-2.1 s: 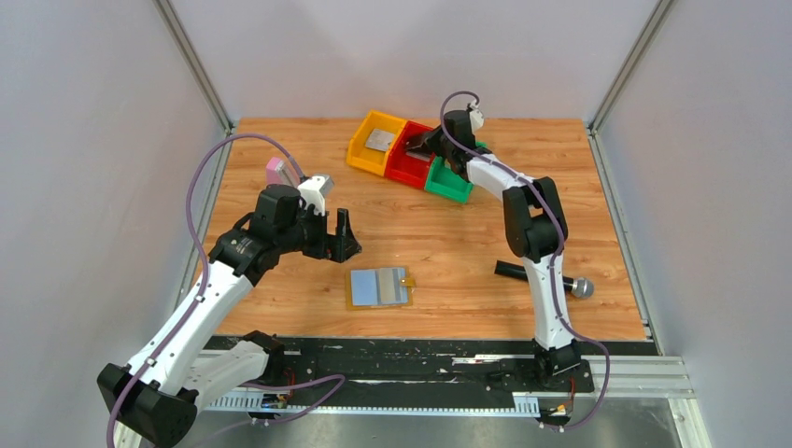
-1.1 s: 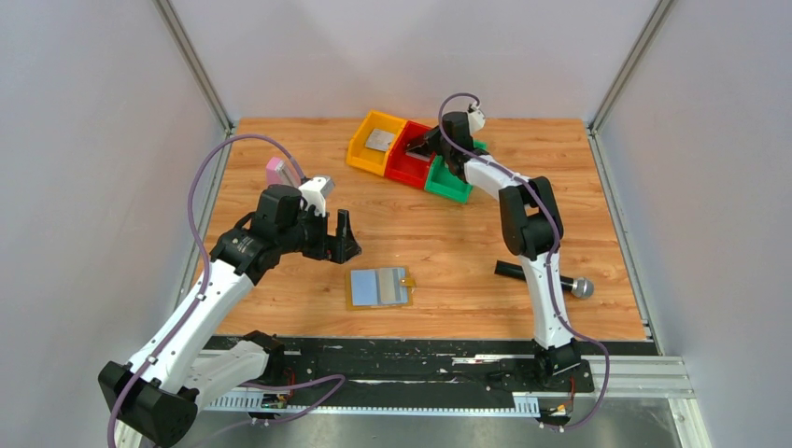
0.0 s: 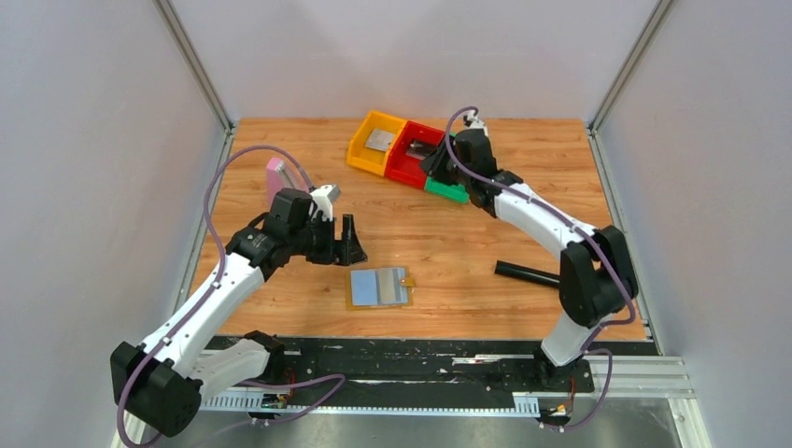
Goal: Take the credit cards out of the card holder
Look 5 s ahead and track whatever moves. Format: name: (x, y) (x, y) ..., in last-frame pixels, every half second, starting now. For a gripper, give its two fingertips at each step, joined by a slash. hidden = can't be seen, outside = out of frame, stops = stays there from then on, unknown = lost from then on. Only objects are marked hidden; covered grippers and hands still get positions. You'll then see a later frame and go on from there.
robot's left gripper: (340, 256)/(367, 257) (350, 274)/(371, 270) (361, 281)/(365, 280) (362, 290)/(365, 289) (363, 289)/(366, 288) (365, 289)/(368, 289) (370, 290)/(372, 289) (370, 290)/(373, 289) (356, 280)/(358, 279) (353, 266)/(356, 264) (365, 273)/(368, 271)
robot's right gripper: (420, 164)/(426, 166) (387, 260)/(395, 261) (376, 285)/(387, 286) (383, 282)/(397, 284) (389, 279)/(402, 281) (388, 280)/(401, 281) (383, 279)/(395, 282) (380, 281)/(391, 283) (368, 274)/(376, 276) (355, 284)/(365, 286) (367, 276)/(374, 277)

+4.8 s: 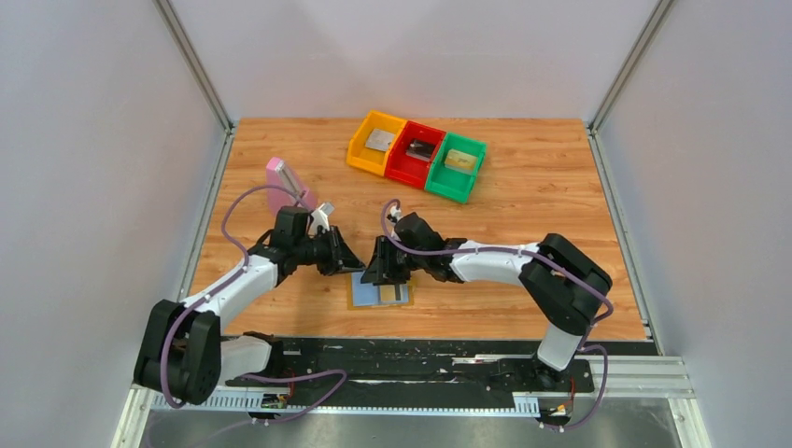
gold credit card: (391, 286) (391, 286) (391, 286) (391, 286) (391, 286) (391, 286) (391, 286) (390, 286) (381, 284) (370, 280) (372, 268)
robot's left gripper: (363, 268)/(366, 267) (370, 279)/(376, 275) (372, 286)/(378, 282) (373, 286)/(379, 282) (374, 286)/(380, 282) (378, 285)/(382, 282) (380, 285)/(382, 284) (381, 285)/(381, 285) (372, 282)/(372, 282) (362, 276)/(362, 276) (364, 264)/(364, 264)
robot's right gripper: (362, 281)/(371, 282) (384, 276)/(392, 277) (391, 277)/(399, 278) (394, 279)/(401, 280) (393, 279)/(399, 280) (393, 279)/(399, 280) (393, 279)/(399, 280) (393, 279)/(399, 280) (393, 279)/(399, 280) (396, 273)/(402, 273) (390, 276)/(395, 269)

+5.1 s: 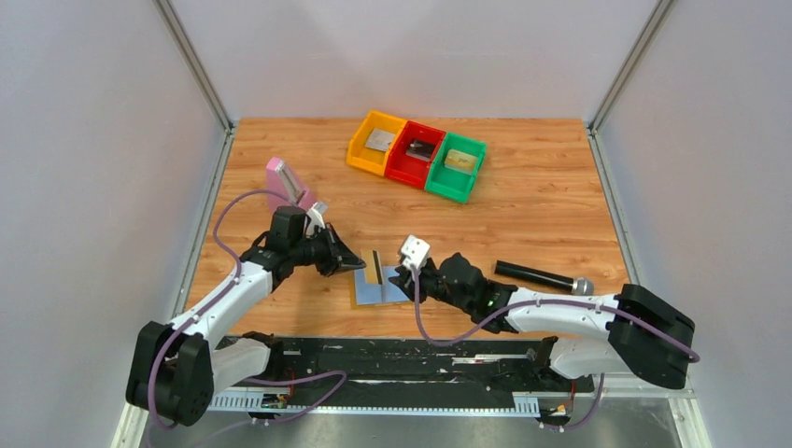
gold credit card: (372, 266) (377, 259) (376, 261) hidden (392, 257) (401, 252) (405, 259) (402, 269) (400, 272) (401, 270) (402, 251)
robot's left gripper: (364, 264)/(364, 264) (368, 257)/(368, 257) (367, 255)/(367, 255) (358, 252)/(366, 245) (358, 249)/(367, 246) (369, 246)/(377, 243) (374, 247)/(380, 243) (385, 254)/(392, 255) (394, 262)/(397, 262) (398, 263)/(398, 263) (397, 247)/(397, 247)
robot's right gripper: (390, 276)/(394, 269) (378, 288)/(382, 274) (380, 267)/(380, 267) (387, 258)/(387, 258) (399, 255)/(399, 255) (407, 248)/(407, 248) (412, 248)/(412, 248) (410, 264)/(410, 264) (406, 266)/(406, 266) (403, 254)/(408, 253) (408, 244)/(415, 249)

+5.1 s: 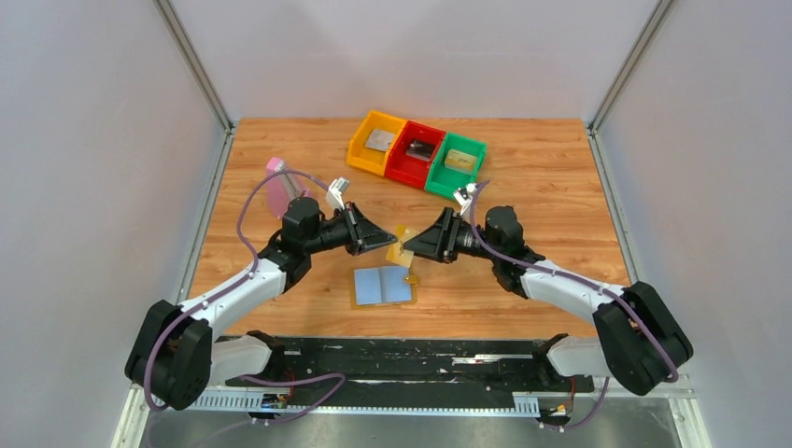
gold credit card: (402, 246) (398, 250) (397, 256) (395, 262) (393, 263) (387, 236) (381, 219) (380, 218) (379, 219) (395, 205) (432, 174)
robot's left gripper: (396, 238)/(396, 238) (388, 244)/(394, 240) (384, 248)/(390, 248) (389, 255)/(389, 255) (388, 246)/(388, 246) (373, 218)/(373, 218) (363, 209)/(363, 209) (362, 210)/(362, 210) (362, 211)/(362, 210) (359, 223)/(367, 208) (348, 217)/(369, 211)
robot's right gripper: (404, 245)/(409, 249) (400, 258)/(400, 258) (401, 270)/(401, 270) (398, 278)/(398, 278) (404, 255)/(409, 254) (414, 241)/(420, 244) (404, 234)/(407, 238) (394, 228)/(395, 230) (393, 226)/(393, 226) (408, 213)/(408, 213) (451, 174)/(451, 174)

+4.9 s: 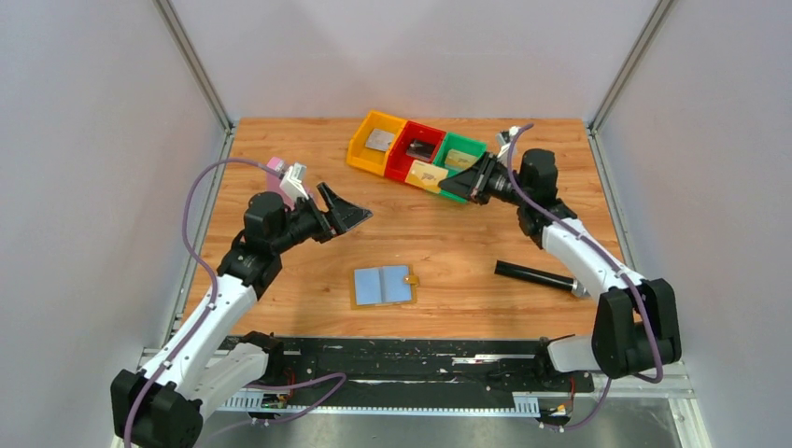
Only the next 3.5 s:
gold credit card: (427, 177) (463, 157) stops
robot's left gripper: (352, 221)/(370, 211) (337, 221)/(364, 224) (334, 226)/(363, 230) (334, 227)/(362, 231) (333, 228)/(362, 232) (333, 229)/(362, 232) (333, 229)/(362, 232) (339, 222)/(366, 225)
robot's right gripper: (439, 183)/(439, 183) (472, 159)/(472, 159) (470, 156)/(470, 156) (468, 156)/(468, 156) (469, 156)/(469, 156) (471, 152)/(472, 153) (476, 139)/(479, 142) (458, 161)/(481, 172)

